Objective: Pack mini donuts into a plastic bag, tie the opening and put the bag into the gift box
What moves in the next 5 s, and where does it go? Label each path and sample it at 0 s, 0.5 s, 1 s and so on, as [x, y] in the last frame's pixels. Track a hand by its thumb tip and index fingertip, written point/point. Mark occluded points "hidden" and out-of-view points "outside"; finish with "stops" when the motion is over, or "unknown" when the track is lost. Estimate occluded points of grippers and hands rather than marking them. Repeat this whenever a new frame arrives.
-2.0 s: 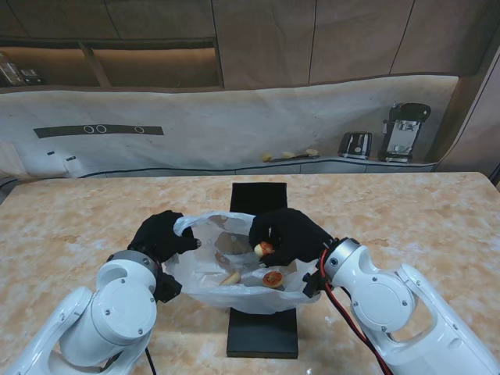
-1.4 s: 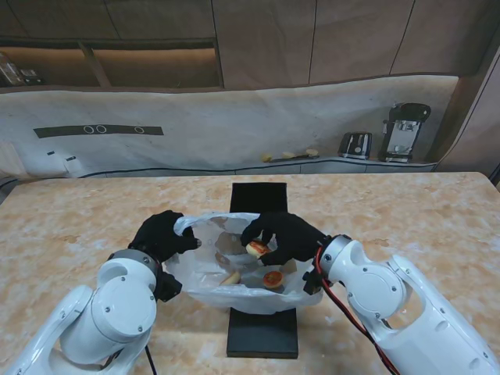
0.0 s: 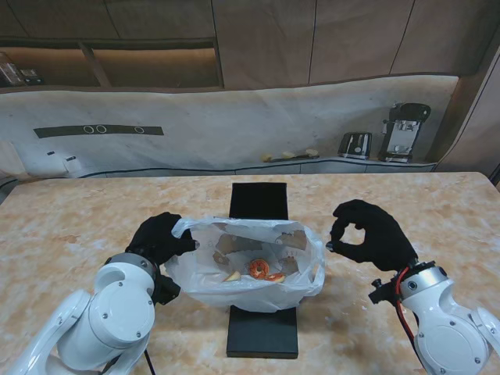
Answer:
left black-gloved robot hand: [197, 245]/[188, 233] [197, 245]/[188, 234] [195, 245]/[187, 235] [195, 246]/[187, 235] [196, 246]/[188, 235] [201, 247]/[193, 236] [205, 249]/[197, 238] [210, 252]/[205, 240] [217, 256]/[216, 243] [223, 261]/[228, 248] [233, 266]/[239, 253]
right black-gloved robot hand: [328, 246]/[334, 238] [329, 265]/[334, 257] [313, 269]/[315, 262] [298, 262]/[303, 258] [287, 260]/[293, 255] [276, 263]/[281, 254] [266, 261]/[265, 241] [262, 259]/[257, 228] [264, 262]/[255, 224] [263, 264]/[251, 221] [257, 264]/[242, 224]

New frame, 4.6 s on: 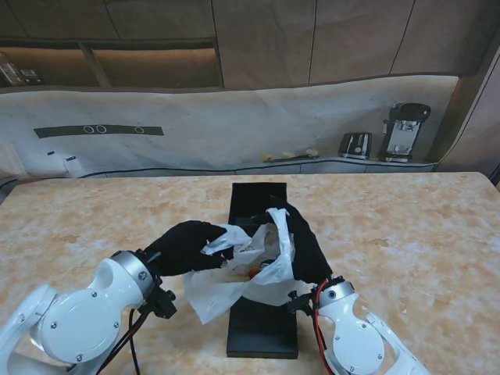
left black-gloved robot hand: [225, 263]/[231, 251] [236, 267]/[241, 253] [243, 268]/[248, 253] [246, 268]/[245, 248] [242, 261]/[241, 235] [228, 245]/[229, 224] [224, 257]/[228, 245] [232, 270]/[235, 256] [238, 281]/[238, 258] [246, 284]/[240, 257] [256, 275]/[243, 253]
right black-gloved robot hand: [262, 265]/[248, 221] [255, 264]/[240, 225] [253, 262]/[236, 228] [254, 258]/[236, 229] [251, 255]/[236, 227] [249, 254]/[234, 225] [250, 253]/[234, 226] [251, 251]/[234, 227] [251, 249]/[233, 228] stops

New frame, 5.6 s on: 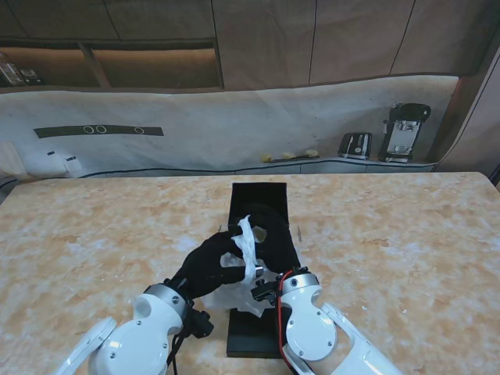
white plastic bag: [245, 273] [246, 273] [248, 270] [247, 267] [246, 264] [249, 264] [251, 263] [254, 264] [257, 268] [252, 268] [252, 269]
left black-gloved robot hand: [261, 271]/[245, 254] [266, 262]/[243, 246] [245, 256]/[239, 241] [230, 245]/[234, 234] [223, 238]/[226, 228] [219, 239]/[218, 228] [215, 241]/[212, 229] [215, 247]/[210, 235] [218, 257]/[212, 246] [209, 258]/[211, 242] [209, 259]/[212, 241]
right black-gloved robot hand: [248, 248]/[233, 228] [250, 246]/[235, 227] [248, 245]/[237, 224] [246, 245]/[244, 223] [257, 247]/[261, 231] [271, 249]/[272, 232] [282, 247]/[277, 231] [298, 244]/[293, 227] [306, 246]/[303, 232] [311, 244]/[303, 233] [311, 241]/[306, 214]

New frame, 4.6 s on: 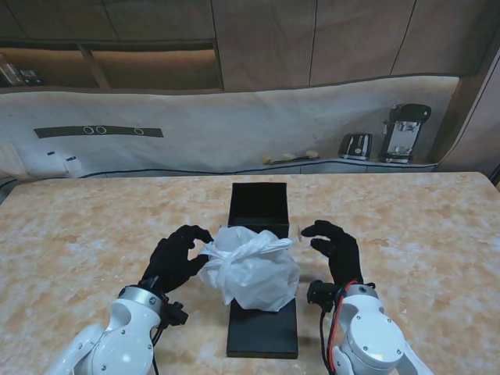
white plastic bag: [251, 268] [252, 269] [252, 269] [251, 271] [245, 277] [240, 283] [240, 287] [242, 286] [246, 275] [248, 255] [250, 228]
flat black box lid: [262, 320] [262, 320] [262, 320] [262, 320] [262, 320] [262, 320] [262, 320] [262, 331] stops
left black-gloved robot hand: [207, 258]/[211, 241] [210, 260]/[213, 242] [213, 262]/[215, 245] [213, 266]/[214, 251] [212, 273]/[213, 258] [211, 280]/[213, 265] [215, 288]/[216, 273] [216, 289]/[216, 273] [214, 286]/[213, 269] [215, 279]/[211, 260] [216, 269]/[211, 251]
right black-gloved robot hand: [312, 243]/[302, 233] [306, 244]/[301, 213] [278, 262]/[267, 212] [258, 283]/[232, 229] [252, 301]/[228, 249] [247, 319]/[224, 269] [248, 331]/[227, 283] [254, 312]/[234, 281] [259, 281]/[241, 259] [263, 261]/[243, 239] [267, 234]/[248, 214]

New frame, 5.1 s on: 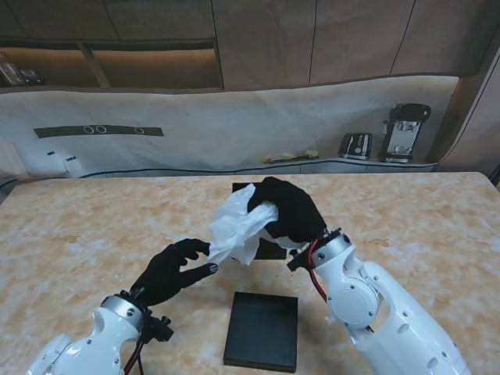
white plastic bag: [250, 223] [254, 204] [256, 200] [256, 202] [257, 203] [255, 208] [253, 214] stops
left black-gloved robot hand: [216, 267]/[211, 250] [206, 265]/[205, 248] [204, 265]/[202, 250] [202, 266]/[199, 252] [200, 267]/[198, 253] [198, 267]/[196, 253] [197, 267]/[195, 253] [196, 266]/[193, 252] [193, 264]/[190, 251] stops
right black-gloved robot hand: [267, 230]/[248, 209] [273, 207]/[255, 187] [272, 198]/[255, 181] [270, 195]/[255, 180] [269, 194]/[254, 181] [266, 200]/[248, 189] [265, 209]/[246, 200] [265, 214]/[248, 205] [264, 218]/[250, 209] [263, 220]/[249, 210] [261, 221]/[247, 211]

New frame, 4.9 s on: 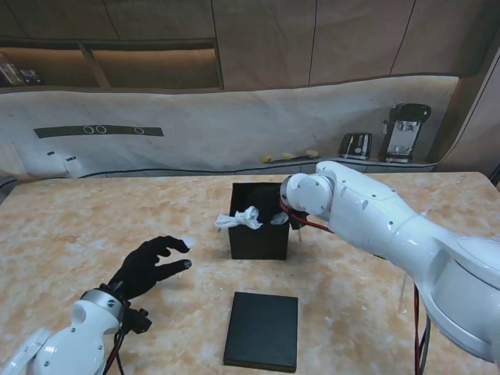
right black-gloved robot hand: [262, 221]/[248, 211] [259, 222]/[246, 211] [256, 220]/[245, 205] [254, 208]/[238, 200] [257, 208]/[249, 197] [256, 216]/[251, 206] [258, 224]/[249, 215] [259, 228]/[249, 218] [259, 228]/[249, 218] [262, 222]/[256, 212] [266, 213]/[264, 204]

